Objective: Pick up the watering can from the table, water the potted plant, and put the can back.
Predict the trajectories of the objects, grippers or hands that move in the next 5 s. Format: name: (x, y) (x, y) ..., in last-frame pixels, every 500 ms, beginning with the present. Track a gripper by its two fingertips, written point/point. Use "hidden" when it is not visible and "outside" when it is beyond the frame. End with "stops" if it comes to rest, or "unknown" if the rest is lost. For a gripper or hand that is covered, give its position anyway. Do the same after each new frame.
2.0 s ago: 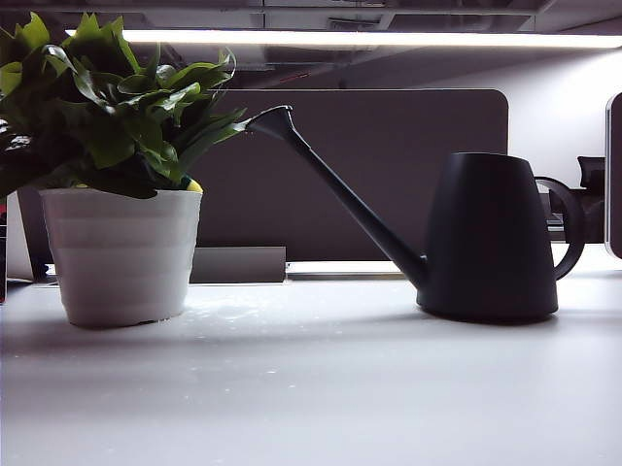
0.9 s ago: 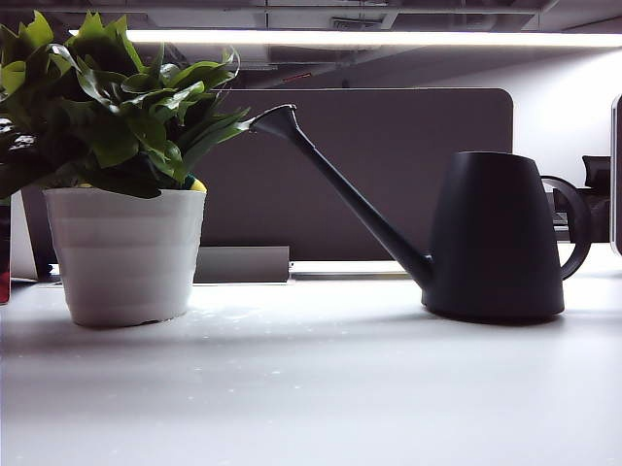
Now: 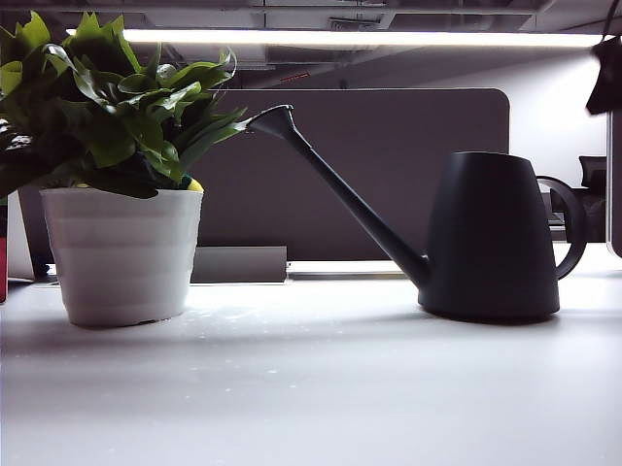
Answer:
black watering can: (470, 231) (470, 231) (464, 229) (457, 228) (441, 227) (443, 226) (440, 226) (432, 226) (429, 199) (436, 141) (409, 59)
robot's right gripper: (587, 105)/outside (557, 210)/(617, 179) (536, 210)/(592, 178) (521, 207)/(551, 191) (498, 196)/(543, 170) (504, 191)/(532, 149) (506, 198)/(527, 153) (480, 197)/(487, 180) (507, 188)/(507, 186) (501, 101)/(502, 99) (471, 5)/(472, 2)

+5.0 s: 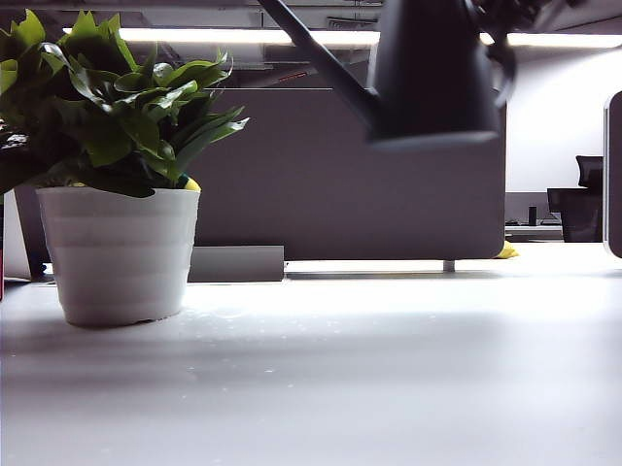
black watering can: (412, 61) (382, 32) (361, 31) (361, 97) (350, 106) (341, 85) (333, 85) (332, 93) (339, 93) (332, 78) (325, 70)
robot's left gripper: outside outside outside (13, 55)/(13, 55) (6, 77)/(6, 77) outside (3, 76)/(3, 76) stops
robot's right gripper: (478, 13)/(479, 10) outside outside (396, 15)/(397, 12) (373, 21)/(373, 19) outside outside (356, 10)/(355, 7) (363, 14)/(363, 12) outside outside

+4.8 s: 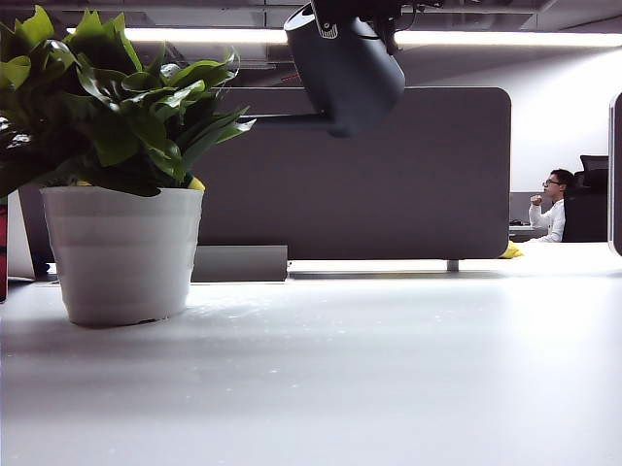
black watering can: (327, 76) (323, 56) (330, 23) (362, 1) (393, 14) (415, 99) (433, 191) (444, 220) (446, 224) (455, 226) (466, 228)
robot's left gripper: (6, 79)/(6, 79) (6, 79)/(6, 79) outside outside outside outside outside outside outside outside outside
robot's right gripper: outside outside outside outside outside (499, 99)/(501, 97) (522, 167)/(525, 165) (520, 176)/(522, 174) (519, 167)/(520, 164) (507, 183)/(509, 181) (526, 169)/(542, 147)

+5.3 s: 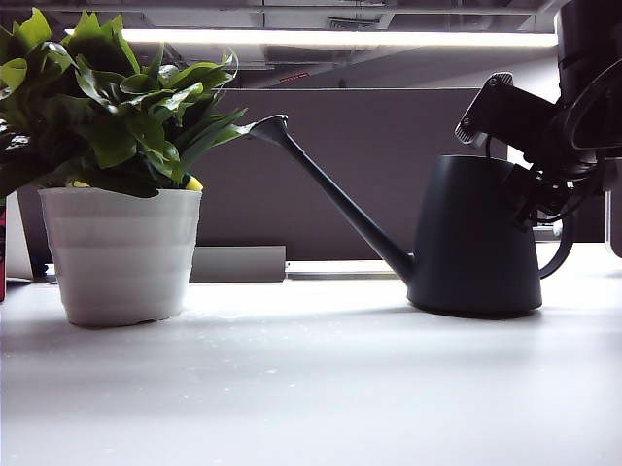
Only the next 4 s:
black watering can: (458, 231) (450, 232) (435, 231) stops
robot's left gripper: outside outside outside outside outside outside outside (56, 224)/(56, 224) outside
robot's right gripper: (521, 182)/(543, 152) (519, 213)/(548, 173) (499, 220)/(529, 177) (509, 217)/(534, 182) (522, 68)/(523, 68) outside outside outside outside

